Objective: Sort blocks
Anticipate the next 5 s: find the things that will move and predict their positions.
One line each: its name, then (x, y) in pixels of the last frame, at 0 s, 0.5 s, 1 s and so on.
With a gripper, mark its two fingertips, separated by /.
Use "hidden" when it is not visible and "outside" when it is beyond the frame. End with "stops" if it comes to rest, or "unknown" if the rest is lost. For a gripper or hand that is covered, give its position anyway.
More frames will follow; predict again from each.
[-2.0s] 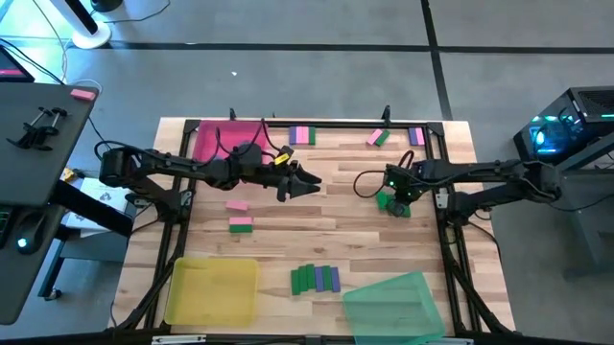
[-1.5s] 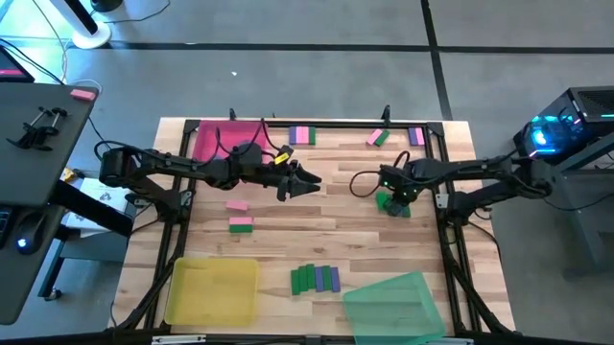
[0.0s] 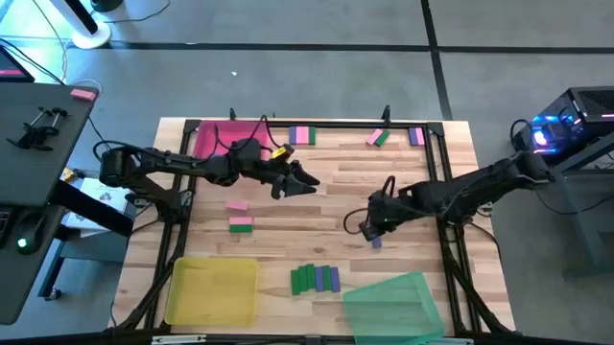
blue block: (376, 239) (376, 239) hidden hidden hidden (344, 214) (338, 217) (338, 221) (333, 215) (307, 191) (238, 156)
robot's left gripper: (320, 185)/(316, 191) (317, 180)/(313, 186) (317, 178)/(313, 184) (317, 178)/(313, 184) (325, 170)/(318, 184) (330, 189)/(322, 208) (344, 204)/(335, 221) (340, 215)/(338, 220) (337, 217)/(336, 218) (299, 164)/(299, 165) (237, 142)/(238, 143)
robot's right gripper: (370, 231)/(371, 231) (375, 235)/(387, 232) (375, 242)/(387, 240) (374, 244)/(380, 242) (358, 223)/(358, 223) (348, 220)/(348, 220) (341, 222)/(341, 222) (342, 223)/(342, 223) (342, 219)/(342, 219) (352, 194)/(353, 193) (352, 186)/(354, 184)

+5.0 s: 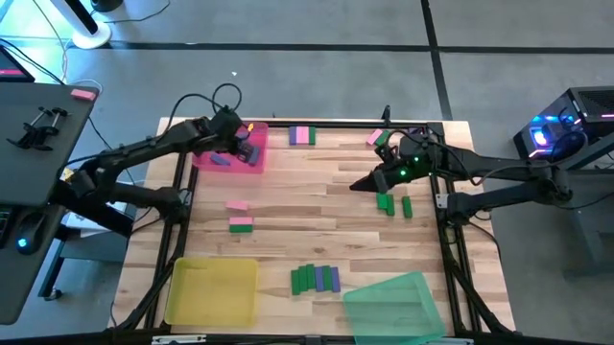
blue block: (293, 135) (293, 135) (293, 135) hidden hidden hidden hidden (285, 160) hidden hidden hidden
robot's left gripper: (237, 142)/(238, 143) (234, 141)/(243, 144) (288, 131)/(293, 136) (287, 142)/(287, 142) (291, 137)/(291, 137) (292, 140)/(292, 140) (287, 158)/(287, 158) (297, 187)/(297, 187) (293, 163)/(293, 163) (286, 158)/(286, 158) (286, 160)/(286, 160)

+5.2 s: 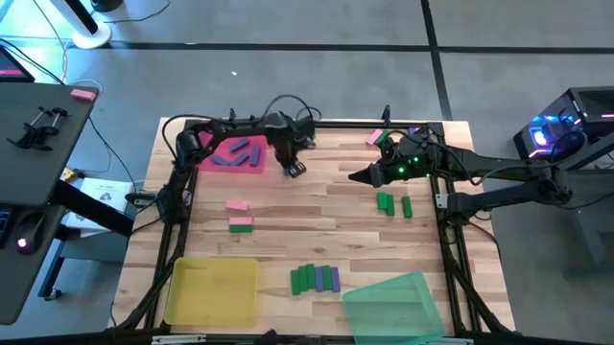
blue block: hidden hidden hidden hidden (295, 215) (283, 201) (264, 177) (245, 154) (241, 150) stops
robot's left gripper: (289, 170)/(289, 170) (300, 207)/(300, 207) (294, 203)/(294, 203) (288, 217)/(294, 221) (292, 209)/(304, 214) (288, 216)/(300, 222) (283, 201)/(285, 203) (229, 149)/(233, 150) (233, 141)/(246, 146) (291, 201)/(297, 214) (273, 182)/(276, 189)
robot's right gripper: (351, 176)/(355, 175) (351, 177)/(355, 176) (351, 178)/(355, 176) (351, 179)/(355, 176) (352, 180)/(356, 176) (352, 180)/(356, 176) (352, 180)/(356, 176) (351, 175)/(355, 172) (351, 176)/(355, 173) (352, 195)/(354, 191) (343, 263)/(343, 263)

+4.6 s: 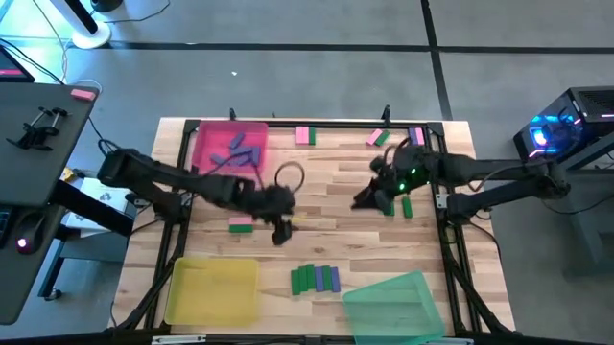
blue block: (335, 279) (335, 279) (335, 279) (335, 279) (337, 277) (342, 266) hidden hidden hidden hidden (315, 247)
robot's left gripper: (293, 215)/(298, 229) (263, 170)/(264, 174) (249, 170)/(249, 170) (252, 172)/(252, 172) (251, 167)/(251, 167) (253, 166)/(253, 166) (253, 166)/(253, 166) (257, 168)/(257, 168) (258, 168)/(258, 168) (263, 166)/(263, 167) (295, 204)/(291, 221)
robot's right gripper: (352, 208)/(353, 203) (343, 272)/(344, 272) (336, 287)/(336, 287) (338, 273)/(338, 273) (353, 262)/(353, 262) (356, 229)/(356, 229) (351, 263)/(351, 263) (347, 262)/(355, 254) (343, 268)/(353, 259) (342, 258)/(342, 258) (319, 250)/(319, 249)

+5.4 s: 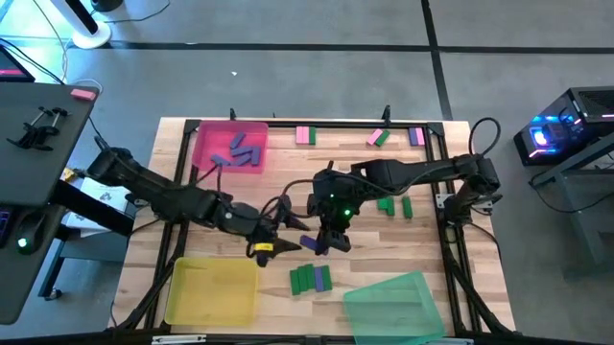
blue block: (313, 244) (313, 249) (308, 243) (294, 223) (256, 173) (238, 160) (232, 157) hidden (232, 157) stops
robot's left gripper: (311, 230)/(303, 246) (316, 240)/(311, 250) (315, 248)/(313, 250) (296, 233)/(295, 235) (233, 161)/(234, 162) (222, 150)/(227, 152) (241, 147)/(248, 151) (257, 161)/(257, 169) (257, 179)/(254, 189) stops
robot's right gripper: (318, 247)/(318, 247) (319, 251)/(319, 251) (318, 251)/(318, 251) (320, 236)/(322, 229) (346, 227)/(348, 214) (350, 242)/(355, 228) (343, 244)/(348, 231) (329, 276)/(328, 267) (319, 285)/(319, 285) (314, 255)/(314, 255) (325, 218)/(325, 218)

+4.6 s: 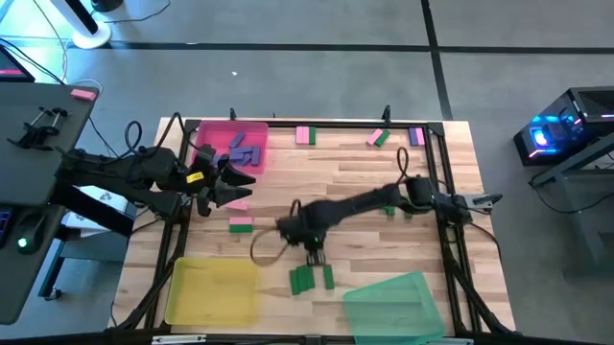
blue block: hidden hidden hidden hidden hidden hidden hidden hidden (319, 237) (315, 246) (313, 254)
robot's left gripper: (256, 181)/(252, 191) (257, 182)/(253, 192) (258, 181)/(255, 191) (258, 178)/(256, 188) (258, 177)/(256, 187) (258, 176)/(257, 186) (258, 176)/(257, 186) (258, 176)/(257, 186) (266, 179)/(265, 191) (297, 232)/(291, 246) (311, 241)/(307, 254)
robot's right gripper: (312, 244)/(312, 244) (332, 217)/(332, 217) (349, 234)/(349, 234) (339, 238)/(339, 238) (353, 246)/(353, 246) (342, 244)/(343, 241) (340, 238)/(346, 225) (340, 242)/(346, 230) (332, 236)/(332, 235) (319, 251)/(319, 251) (320, 254)/(320, 254)

